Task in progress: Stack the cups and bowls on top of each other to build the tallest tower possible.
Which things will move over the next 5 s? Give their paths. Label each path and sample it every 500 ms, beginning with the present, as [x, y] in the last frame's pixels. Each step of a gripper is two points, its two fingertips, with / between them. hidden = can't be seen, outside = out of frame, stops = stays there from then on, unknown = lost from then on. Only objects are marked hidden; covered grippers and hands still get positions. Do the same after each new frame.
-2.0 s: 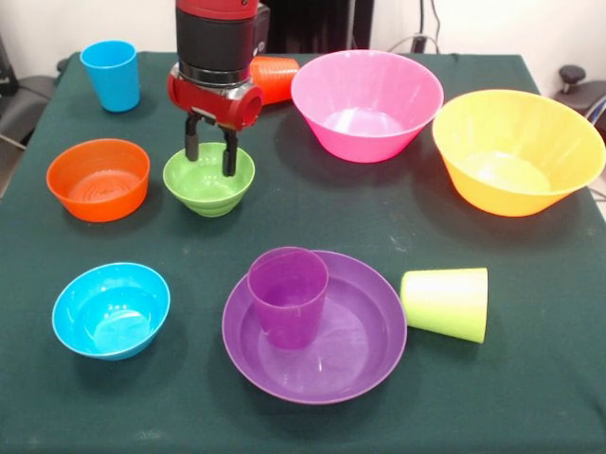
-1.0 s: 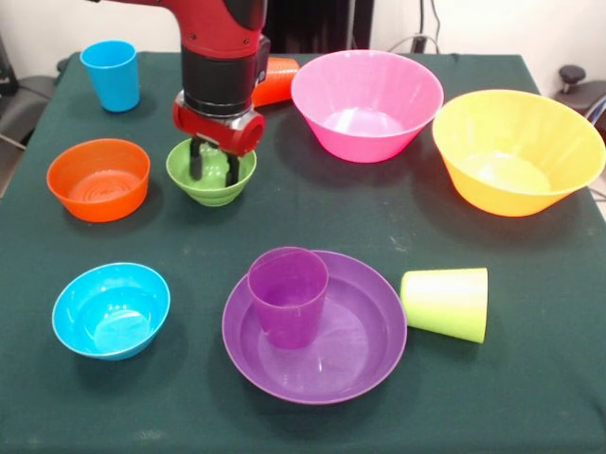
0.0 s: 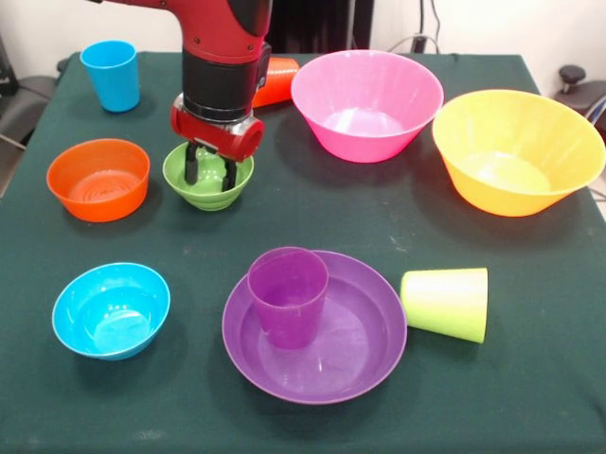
small green bowl: [208, 174] [207, 172] [206, 172] [206, 172] [218, 174] [234, 172] [239, 169] [239, 172] [231, 177] [212, 186] [201, 192]
robot gripper: [191, 183]/[227, 198] [183, 172]/[219, 189] [180, 158]/[217, 176] [194, 159]/[231, 176] [219, 165]/[258, 181] [236, 172]/[274, 187] [241, 174]/[279, 190] [232, 168]/[269, 184] [217, 146]/[255, 165] [214, 137]/[253, 157] [217, 138]/[257, 157]

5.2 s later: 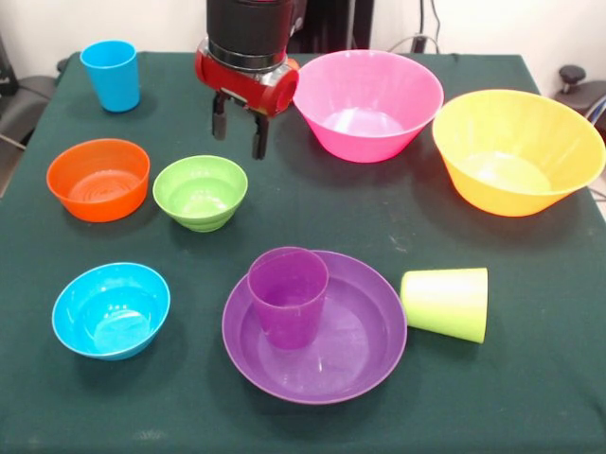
small green bowl: [201, 192] [201, 192] [201, 192] [201, 192] [201, 192] [207, 190] [214, 187] stops
robot gripper: [219, 139]/[259, 158] [231, 156]/[271, 176] [233, 171]/[272, 190] [231, 184]/[270, 203] [230, 199]/[268, 218] [226, 201]/[263, 221] stops

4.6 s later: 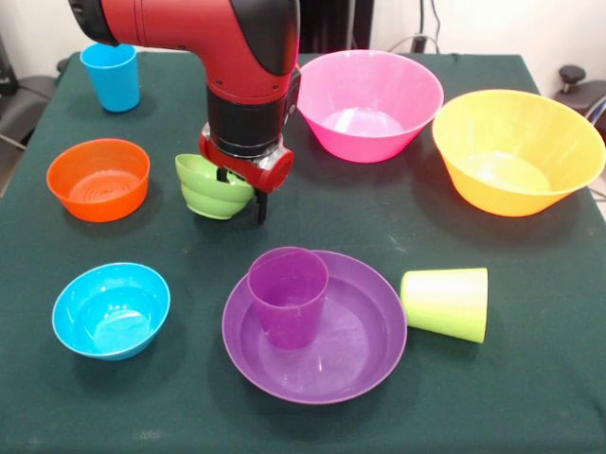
small green bowl: [215, 186] [215, 186] [215, 186] [215, 187] [208, 186] [184, 183] [185, 184] [195, 174] [228, 141] [255, 170] [270, 211]
purple cup: [289, 297] [289, 297] [289, 297] [289, 297] [289, 297] [289, 297] [289, 297] [289, 297] [289, 297] [289, 297] [274, 298]
robot gripper: [223, 201]/[260, 222] [223, 201]/[260, 222] [223, 201]/[260, 222] [223, 201]/[260, 222] [221, 201]/[252, 219] [212, 202]/[221, 208] [214, 202]/[223, 208] [224, 192]/[233, 199] [257, 161]/[265, 167] [287, 190]/[296, 197] [304, 234]/[312, 240]

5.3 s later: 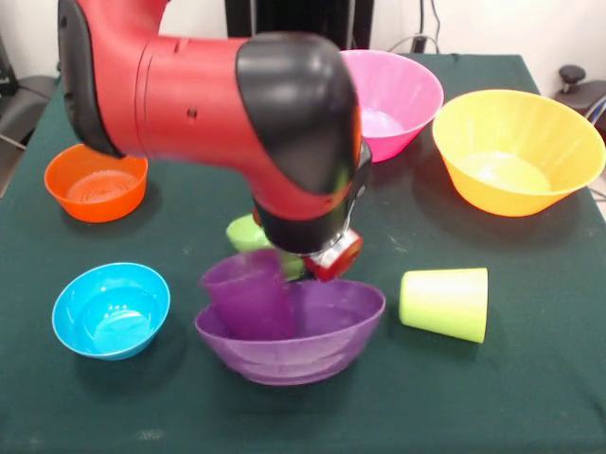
small green bowl: [269, 246] [266, 258] [259, 267] [260, 267] [260, 255] [261, 223] [266, 188] [275, 196] [280, 243] [275, 247] [269, 246]
large purple bowl: [291, 331] [259, 393] stops
purple cup: [251, 300] [268, 409] [281, 412] stops
robot gripper: [301, 272]/[309, 279] [291, 286]/[298, 292] [288, 291]/[295, 298] [289, 291]/[296, 298] [289, 280]/[296, 287] [291, 250]/[299, 256] [300, 215]/[309, 222] [312, 222]/[321, 229] [316, 268]/[325, 274] [309, 271]/[317, 278] [302, 271]/[311, 278]

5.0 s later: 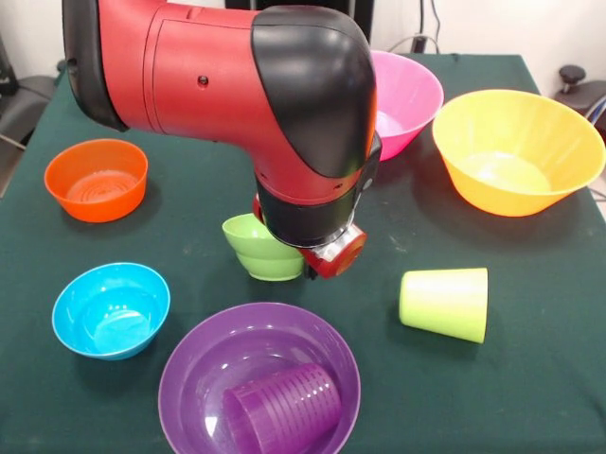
small green bowl: [269, 246] [264, 245] [262, 244] [262, 242] [261, 255] [266, 259] stops
robot gripper: [302, 271]/[311, 278] [297, 270]/[306, 277] [295, 270]/[304, 276] [295, 269]/[304, 275] [280, 245]/[319, 278] [280, 234]/[319, 268] [260, 195]/[300, 231] [196, 127]/[234, 168] [143, 117]/[177, 160] [118, 130]/[148, 173] [115, 146]/[142, 189]

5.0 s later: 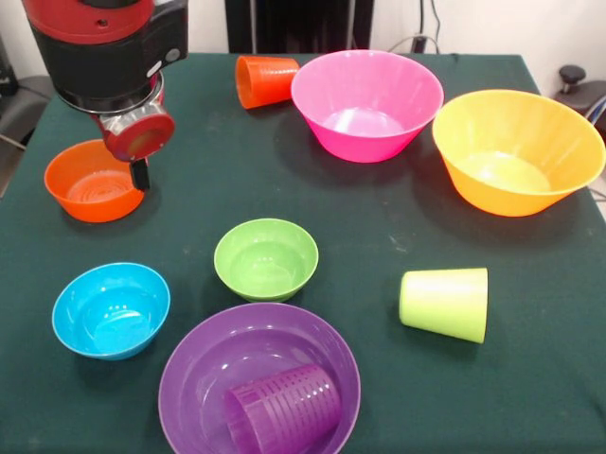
robot gripper: [115, 146]/[142, 189] [115, 173]/[141, 216] [123, 189]/[149, 230] [135, 192]/[154, 222] [142, 193]/[158, 215] [137, 183]/[166, 221] [139, 175]/[168, 213] [132, 158]/[161, 197] [111, 148]/[139, 187] [100, 149]/[126, 188] [113, 162]/[139, 199]

